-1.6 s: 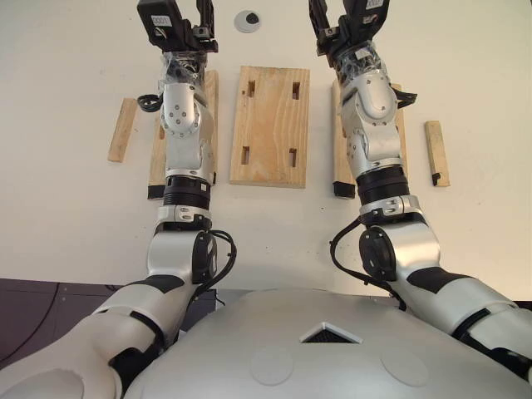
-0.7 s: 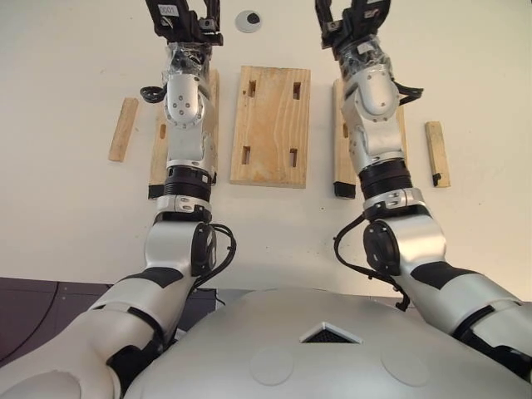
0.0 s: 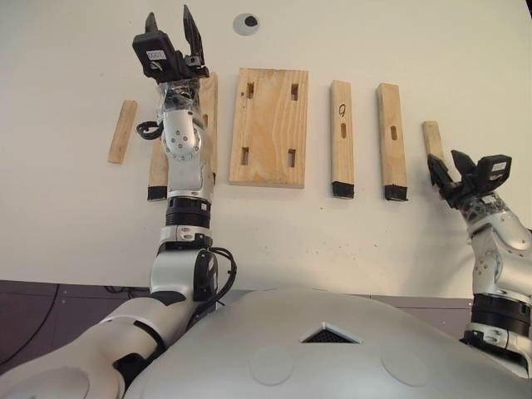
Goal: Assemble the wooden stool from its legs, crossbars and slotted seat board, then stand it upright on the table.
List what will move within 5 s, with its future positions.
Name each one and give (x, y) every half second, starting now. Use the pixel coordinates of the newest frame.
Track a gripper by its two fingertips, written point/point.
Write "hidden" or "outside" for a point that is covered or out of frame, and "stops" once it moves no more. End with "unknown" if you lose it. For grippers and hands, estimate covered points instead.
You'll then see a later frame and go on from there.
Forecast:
wooden crossbar with black tape: (436, 154) (409, 83) (376, 22) (327, 5) (303, 22) (291, 30) (227, 54) (136, 89) (132, 107) (139, 115) (144, 114)
left gripper: (151, 12)/(185, 5) (178, 6)/(213, 2) (212, 0)/(249, 0) (266, 0)/(305, 0) (271, 0)/(296, 0) (262, 0)/(282, 0) (205, 21)/(221, 19) (115, 59)/(124, 55) (112, 78)/(121, 75) (123, 87)/(133, 86) (133, 87)/(143, 87)
right gripper: (430, 154)/(452, 150) (404, 95)/(425, 85) (369, 38)/(391, 26) (310, 7)/(338, 2) (297, 37)/(316, 14) (290, 53)/(308, 27) (308, 60)/(332, 33) (339, 59)/(371, 36) (338, 66)/(370, 43) (336, 71)/(366, 49) (334, 69)/(364, 47)

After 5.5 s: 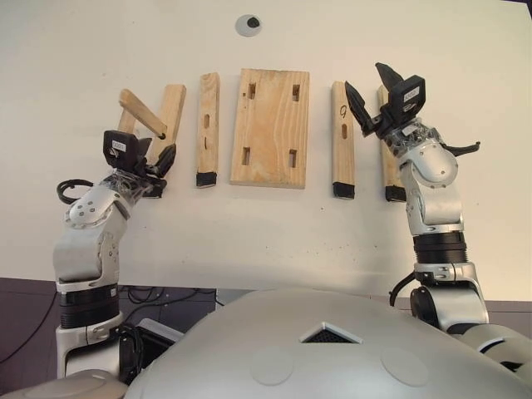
slotted wooden seat board: (270, 126) (270, 126) (270, 126) (270, 126) (270, 126) (270, 126) (270, 126) (269, 128) (271, 127) (290, 127) (288, 131)
wooden crossbar with black tape: (144, 114) (138, 114) hidden hidden (259, 4) (262, 15) (279, 63) (268, 98) (264, 122) (289, 129) (287, 138)
wooden leg with black tip: (165, 140) (165, 140) (217, 87) (270, 34) (304, 26) (310, 38) (336, 76) (328, 98) (321, 115) (347, 126) (347, 135)
left gripper: (150, 138)/(175, 144) (145, 157)/(178, 161) (199, 109)/(224, 111) (252, 61)/(269, 61) (273, 71)/(288, 71) (258, 78)/(273, 80) (212, 106)/(228, 107) (200, 105)/(214, 106) (185, 101)/(197, 100) (186, 107)/(198, 106) (193, 106)/(205, 105)
right gripper: (346, 81)/(376, 63) (343, 84)/(372, 66) (336, 46)/(346, 38) (330, 8)/(319, 10) (307, 0)/(298, 15) (302, 15)/(299, 25) (317, 81)/(323, 64) (305, 116)/(310, 89) (303, 138)/(304, 109) (331, 151)/(334, 121) (344, 170)/(354, 134)

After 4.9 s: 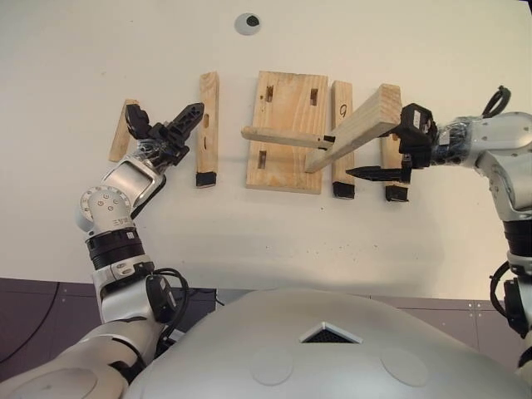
wooden leg marked 9: (343, 138) (346, 137) (348, 108) (335, 4) (294, 7) (242, 12) (204, 87) (195, 116) (208, 122) (220, 122) (231, 122)
left gripper: (192, 105)/(205, 104) (195, 109)/(207, 109) (205, 90)/(219, 89) (244, 0)/(265, 0) (249, 0)/(273, 0) (226, 0)/(247, 0) (213, 71)/(222, 85) (214, 102)/(218, 126) (230, 112)/(231, 143) (247, 117)/(245, 147) (256, 118)/(253, 148)
right gripper: (345, 171)/(352, 133) (340, 163)/(360, 139) (339, 124)/(360, 113) (321, 4)/(334, 0) (303, 20)/(319, 0) (324, 16)/(345, 0) (370, 5)/(390, 0) (377, 8)/(392, 0) (374, 15)/(389, 2) (372, 31)/(388, 17) (368, 42)/(384, 29)

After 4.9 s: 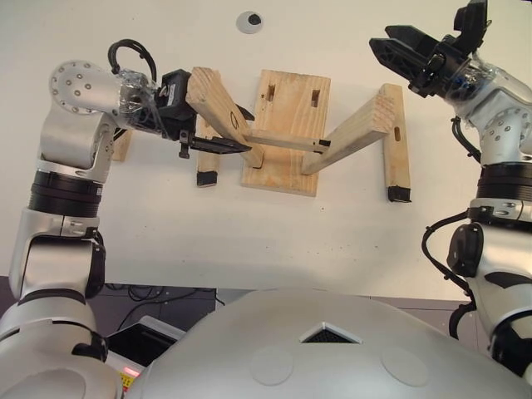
slotted wooden seat board: (288, 131) (290, 133) (291, 136) (291, 139) (292, 141) (291, 144) (289, 153) (294, 147) (296, 165) stops
wooden crossbar with black tape: (284, 140) (288, 138) (315, 130) (342, 122) (364, 116) (362, 117) (357, 108) (370, 70) (359, 123) (338, 93) (322, 74)
wooden leg with black tip: (343, 139) (346, 133) (360, 114) (374, 95) (386, 80) (381, 78) (362, 65) (360, 53) (356, 72) (307, 59) (275, 53)
wooden leg marked 9: (230, 122) (234, 121) (272, 132) (310, 144) (341, 154) (345, 155) (368, 138) (386, 81) (384, 153) (378, 102) (372, 69)
left gripper: (255, 119)/(252, 149) (258, 116)/(257, 145) (273, 128)/(276, 157) (288, 139)/(296, 169) (285, 131)/(296, 162) (226, 72)/(232, 106) (222, 108)/(224, 145) (218, 98)/(217, 142) (236, 121)/(236, 162) (250, 132)/(250, 168) (233, 140)/(239, 168)
right gripper: (369, 41)/(385, 27) (362, 47)/(378, 34) (359, 90)/(374, 66) (356, 132)/(369, 98) (351, 174)/(362, 134) (343, 205)/(353, 175) (354, 187)/(375, 161) (374, 173)/(388, 137) (371, 193)/(392, 157) (347, 186)/(365, 155) (337, 179)/(354, 150)

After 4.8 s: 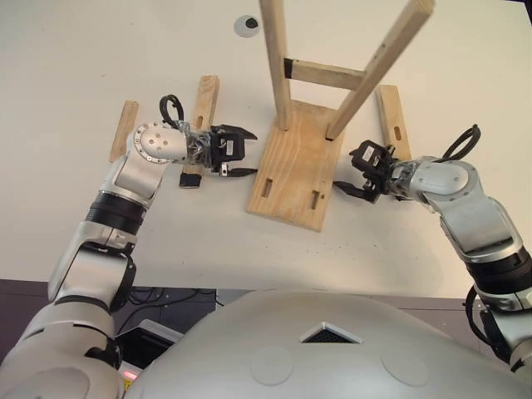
wooden crossbar with black tape: (325, 75) (318, 74) (312, 73) stops
wooden leg with black tip: (278, 52) (270, 55) (262, 58) stops
wooden leg marked 9: (374, 72) (369, 65) (363, 58) stops
plain wooden crossbar: (123, 130) (123, 130) (123, 130) hidden hidden hidden hidden (483, 58) (453, 88) (428, 111) (440, 89)
wooden leg with black tip: (397, 141) (397, 141) (397, 141) (397, 141) (397, 141) (397, 141) (397, 141) (397, 141) (397, 141) (399, 142) (415, 114)
left gripper: (258, 138)/(258, 171) (197, 144)/(209, 164) (136, 149)/(160, 157) outside outside (264, 0)/(298, 0) (166, 0)/(208, 0) (68, 0)/(119, 0) (37, 0)/(90, 0) (48, 0)/(99, 0) (91, 7)/(137, 8)
right gripper: (332, 182)/(349, 153) (343, 174)/(362, 145) (354, 165)/(375, 138) (372, 104)/(390, 84) (394, 8)/(407, 0) outside outside (514, 12)/(527, 15) (471, 52)/(483, 54) (433, 85)/(443, 84) (432, 81)/(444, 80)

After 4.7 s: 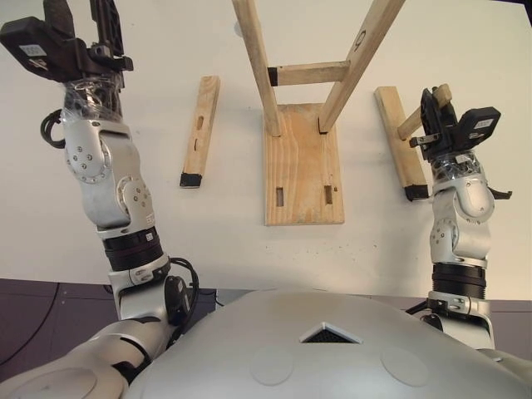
slotted wooden seat board: (303, 162) (303, 162) (303, 162) (303, 162) (303, 162) (303, 162) (303, 162) (303, 162) (303, 163) (302, 160) (294, 143)
wooden crossbar with black tape: (309, 72) (309, 72) (309, 72) (309, 72) (309, 72) (309, 72) (309, 72) (309, 73) (309, 74) (309, 71) (306, 51)
wooden leg with black tip: (259, 59) (259, 59) (259, 59) (259, 59) (259, 59) (259, 59) (259, 59) (259, 59) (260, 61) (260, 58) (260, 39)
wooden leg marked 9: (361, 55) (361, 55) (361, 55) (361, 55) (361, 55) (361, 55) (361, 55) (361, 55) (360, 56) (358, 55) (353, 42)
plain wooden crossbar: (424, 113) (451, 73) (479, 33) (500, 1) hidden hidden hidden (334, 50) (327, 121) (317, 173) (300, 151)
wooden leg with black tip: (401, 142) (424, 96) (448, 50) (459, 13) (417, 16) (383, 18) (353, 25) (252, 76) (257, 129) (256, 167) (237, 140)
left gripper: (52, 0)/(103, 0) (117, 12)/(159, 13) (182, 23)/(216, 26) (247, 29)/(274, 33) (309, 13)/(336, 15) (356, 0)/(383, 0) (330, 7)/(353, 11) (273, 50)/(286, 69) (278, 112)/(287, 138) (273, 159)/(281, 190) (226, 142)/(244, 175)
right gripper: (426, 89)/(436, 87) (436, 75)/(450, 76) (446, 62)/(465, 64) (450, 54)/(472, 55) (425, 68)/(446, 56) (404, 78)/(425, 56) (403, 80)/(420, 60) (415, 106)/(419, 90) (410, 116)/(417, 102) (405, 126)/(414, 113) (397, 135)/(408, 123)

